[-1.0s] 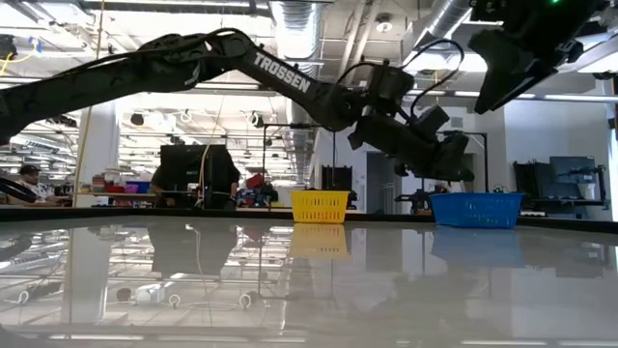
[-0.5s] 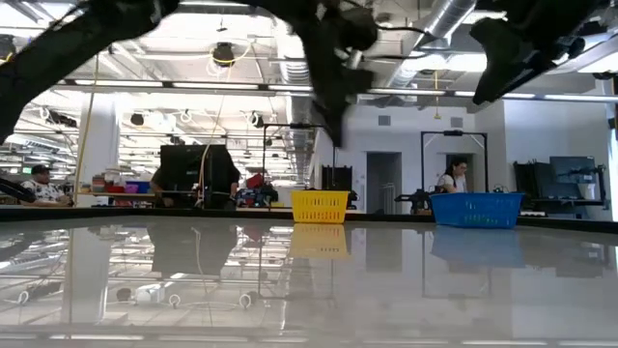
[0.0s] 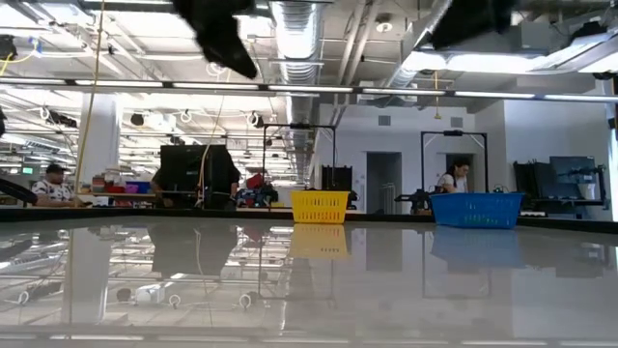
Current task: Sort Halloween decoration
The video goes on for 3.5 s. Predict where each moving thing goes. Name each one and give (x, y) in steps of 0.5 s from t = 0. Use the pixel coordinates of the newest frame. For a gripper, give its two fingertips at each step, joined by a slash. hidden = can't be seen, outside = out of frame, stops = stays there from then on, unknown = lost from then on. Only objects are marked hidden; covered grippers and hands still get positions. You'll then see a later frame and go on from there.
robot's left gripper: (257, 81)/(257, 79) (195, 74)/(194, 72) (171, 80)/(170, 79) (168, 112)/(167, 112) stops
robot's right gripper: (431, 48)/(437, 54) (422, 23)/(416, 38) (456, 84)/(452, 97) (458, 108)/(455, 122) (467, 148)/(465, 157) (474, 165)/(472, 172) stops

